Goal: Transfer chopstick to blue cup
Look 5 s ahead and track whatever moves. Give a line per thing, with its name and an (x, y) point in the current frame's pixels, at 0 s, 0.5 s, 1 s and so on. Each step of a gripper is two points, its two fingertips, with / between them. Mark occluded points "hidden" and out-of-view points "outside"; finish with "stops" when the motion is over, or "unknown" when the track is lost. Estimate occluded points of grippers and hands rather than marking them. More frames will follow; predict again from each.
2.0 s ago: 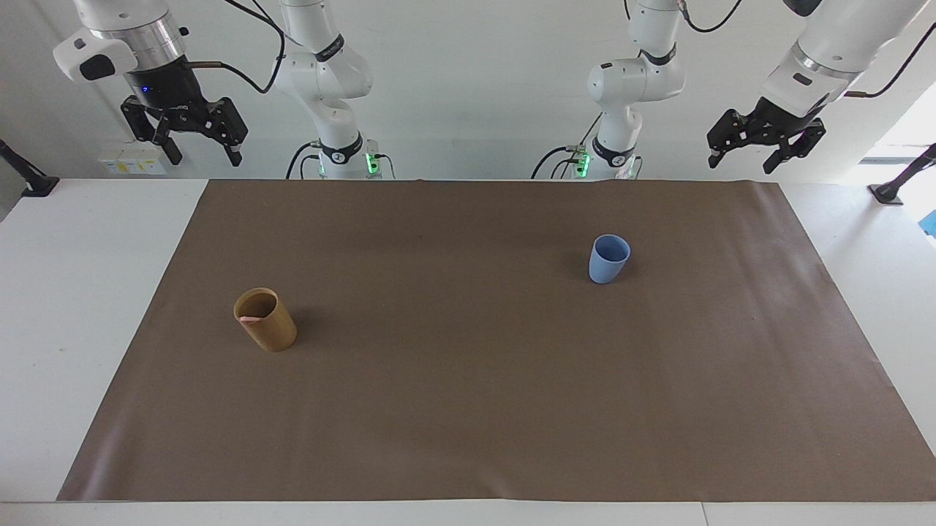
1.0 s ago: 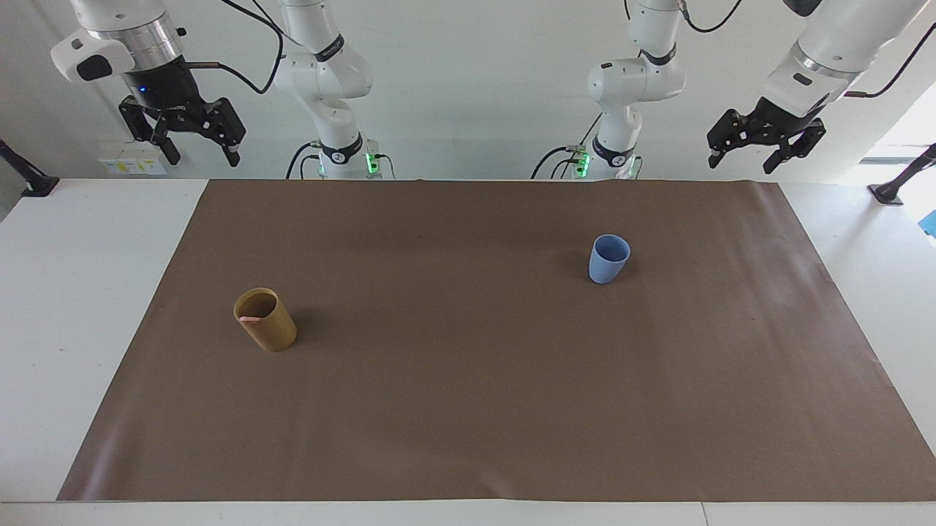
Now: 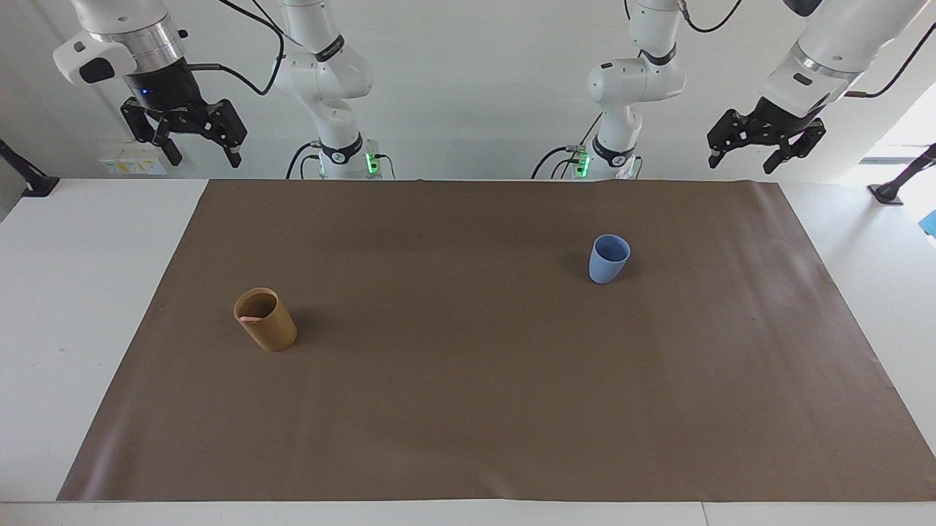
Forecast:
blue cup: (608, 259) (608, 259) (608, 259) (608, 259) (608, 259) (608, 259) (608, 259) (607, 259) (618, 260) (560, 255) (480, 262)
robot's left gripper: (716, 164)/(767, 168) (716, 164)/(767, 168) (716, 164)/(766, 168) (691, 208)/(736, 207) (633, 240)/(673, 236) (620, 246)/(659, 243) (612, 255)/(650, 253) (619, 258)/(630, 258) (636, 258)/(638, 258) (579, 250)/(581, 250) (495, 261)/(498, 261)

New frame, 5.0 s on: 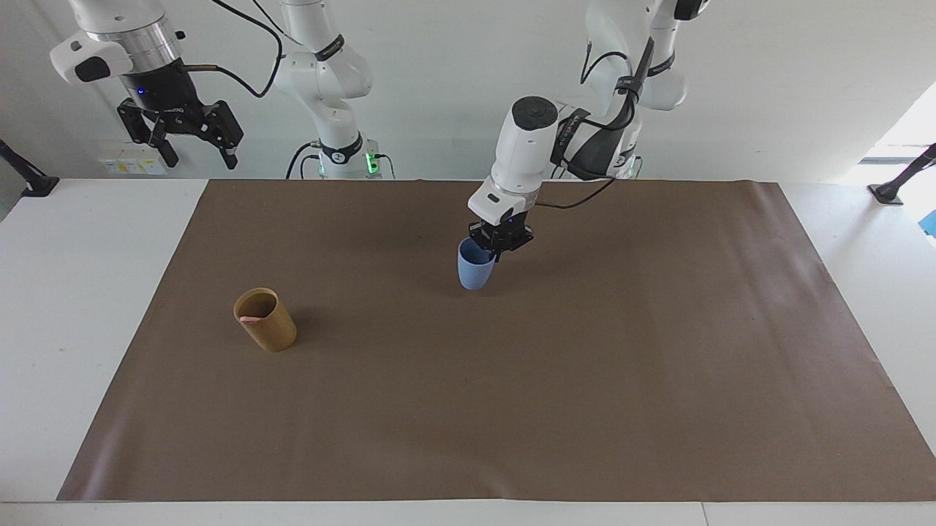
robot's left gripper: (493, 261)/(495, 261) (486, 267)/(488, 267) (483, 269)/(485, 269) (482, 269)/(484, 269) (482, 269)/(484, 269) (479, 271)/(481, 271) (470, 271)/(490, 270) (486, 265)/(525, 260) (602, 236)/(646, 233) (691, 224)/(739, 225) (713, 194)/(765, 196)
robot's right gripper: (176, 163)/(231, 165) (176, 163)/(231, 166) (177, 164)/(233, 166) (177, 164)/(233, 166) (179, 168)/(235, 170) (178, 169)/(234, 170) (178, 169)/(234, 171) (179, 224)/(236, 225) (198, 312)/(252, 312) (234, 327)/(277, 325) (247, 329)/(254, 329)

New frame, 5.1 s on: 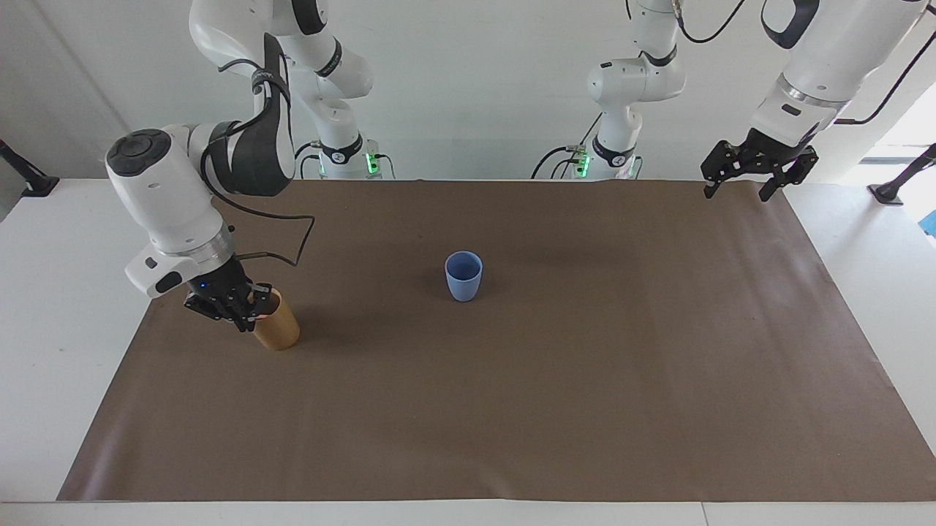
pink chopstick: hidden (242, 276) (284, 251) (405, 247) (458, 237) (461, 259) (461, 274) stops
robot's right gripper: (246, 327)/(251, 327) (222, 280)/(228, 280) (269, 246)/(274, 246) (402, 239)/(407, 237) (456, 228)/(461, 226) (462, 252)/(466, 251) (453, 259)/(472, 254) (389, 264)/(438, 257) (266, 205)/(317, 210) (221, 183)/(272, 191) (219, 180)/(272, 186)

